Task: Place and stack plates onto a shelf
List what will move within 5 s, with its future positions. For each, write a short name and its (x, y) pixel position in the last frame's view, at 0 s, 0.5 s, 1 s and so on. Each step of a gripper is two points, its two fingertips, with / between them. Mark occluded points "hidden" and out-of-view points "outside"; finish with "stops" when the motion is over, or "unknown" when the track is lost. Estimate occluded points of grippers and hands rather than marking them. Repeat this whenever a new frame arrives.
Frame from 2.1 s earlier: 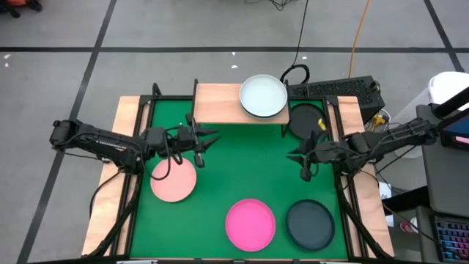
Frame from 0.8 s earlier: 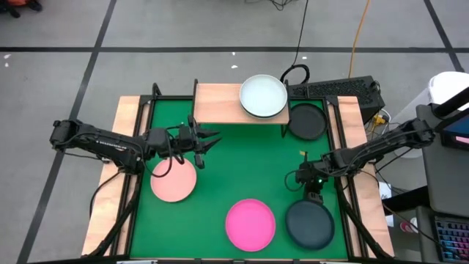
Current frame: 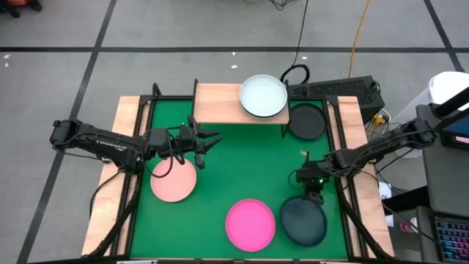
dark blue plate: (303, 221) (283, 205) (242, 140) (219, 91) (218, 95) stops
robot's left gripper: (221, 133)/(222, 139) (220, 132)/(222, 138) (199, 100)/(203, 105) (190, 97)/(193, 102) (191, 97)/(194, 102) (191, 97)/(194, 102) (191, 97)/(194, 102) (191, 97)/(194, 102) (191, 99)/(195, 104) (196, 112)/(199, 117) (202, 148)/(203, 153)
robot's right gripper: (302, 200)/(302, 200) (285, 180)/(285, 180) (256, 121)/(256, 121) (237, 78)/(237, 78) (234, 82)/(234, 81) (235, 80)/(235, 79) (235, 79)/(236, 79) (235, 81)/(237, 78) (238, 80)/(240, 76) (262, 103)/(263, 98) (279, 124)/(280, 119)

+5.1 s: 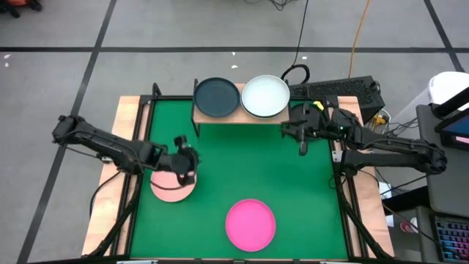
light pink plate: (174, 179) (173, 178) (173, 177) (179, 172) (194, 162) (210, 152) (220, 111) (219, 91) (218, 95) stops
robot's left gripper: (201, 156)/(202, 161) (186, 192)/(188, 197) (176, 194)/(177, 199) (177, 196)/(177, 197) (188, 195)/(188, 196) (204, 187)/(204, 187) (216, 128)/(216, 128) (213, 109)/(213, 110) (214, 108)/(214, 112) (209, 104)/(209, 109) (190, 96)/(192, 101)
robot's right gripper: (280, 127)/(280, 122) (280, 132)/(280, 127) (280, 130)/(280, 125) (279, 131)/(280, 126) (279, 134)/(279, 129) (279, 138)/(279, 133) (279, 137)/(279, 132) (279, 137)/(279, 131) (279, 137)/(279, 131) (279, 136)/(279, 131) (285, 134)/(287, 130)

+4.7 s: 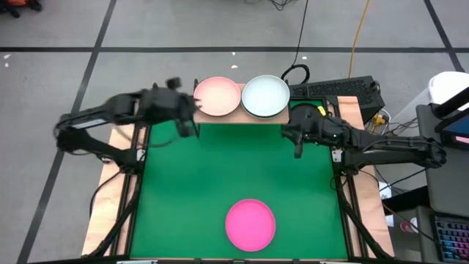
black plate: (307, 122) (307, 122) (307, 121) (307, 120) (298, 106) (289, 92) (281, 78) (239, 83) (219, 91) (218, 96) (217, 96)
robot's left gripper: (201, 100)/(202, 105) (197, 110)/(198, 114) (202, 118)/(204, 123) (203, 121)/(204, 126) (203, 122)/(204, 127) (203, 124)/(204, 128) (201, 134)/(203, 138) (197, 131)/(199, 136) (197, 131)/(199, 136) (197, 131)/(199, 136) (203, 137)/(205, 142)
robot's right gripper: (280, 130)/(281, 126) (288, 140)/(289, 136) (296, 138)/(298, 134) (299, 135)/(301, 131) (304, 131)/(304, 130) (307, 107)/(307, 107) (275, 99)/(275, 99) (227, 106)/(227, 106) (221, 112)/(221, 111) (224, 110)/(226, 105) (245, 120)/(246, 114)

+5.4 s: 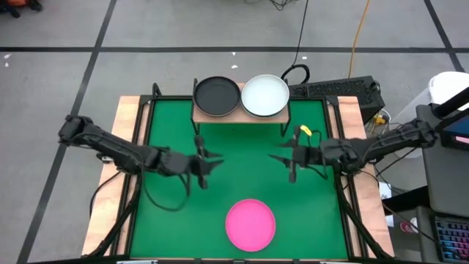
hot pink plate: (251, 225) (251, 225) (251, 225) (251, 220) (239, 166) (226, 114) (219, 93) stops
robot's left gripper: (224, 155)/(224, 160) (227, 207)/(224, 209) (229, 223)/(226, 224) (231, 222)/(230, 222) (222, 189)/(222, 189) (211, 116)/(211, 116) (205, 113)/(204, 114) (203, 103)/(202, 107) (203, 102)/(202, 106) (179, 110)/(180, 112) (179, 130)/(179, 130)
robot's right gripper: (267, 151)/(268, 144) (278, 157)/(279, 151) (278, 157)/(279, 151) (277, 158)/(278, 152) (278, 158)/(279, 152) (283, 162)/(284, 156) (284, 162)/(284, 156) (284, 162)/(284, 156) (284, 162)/(284, 155) (304, 153)/(304, 147) (306, 157)/(305, 153)

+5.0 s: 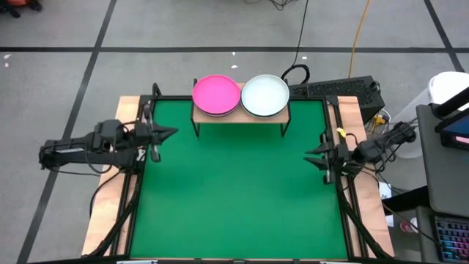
robot's left gripper: (179, 130)/(179, 130) (180, 137)/(180, 137) (180, 145)/(180, 145) (183, 148)/(183, 148) (184, 152)/(184, 152) stops
robot's right gripper: (306, 157)/(305, 153) (303, 159)/(303, 158) (300, 161)/(300, 161) stops

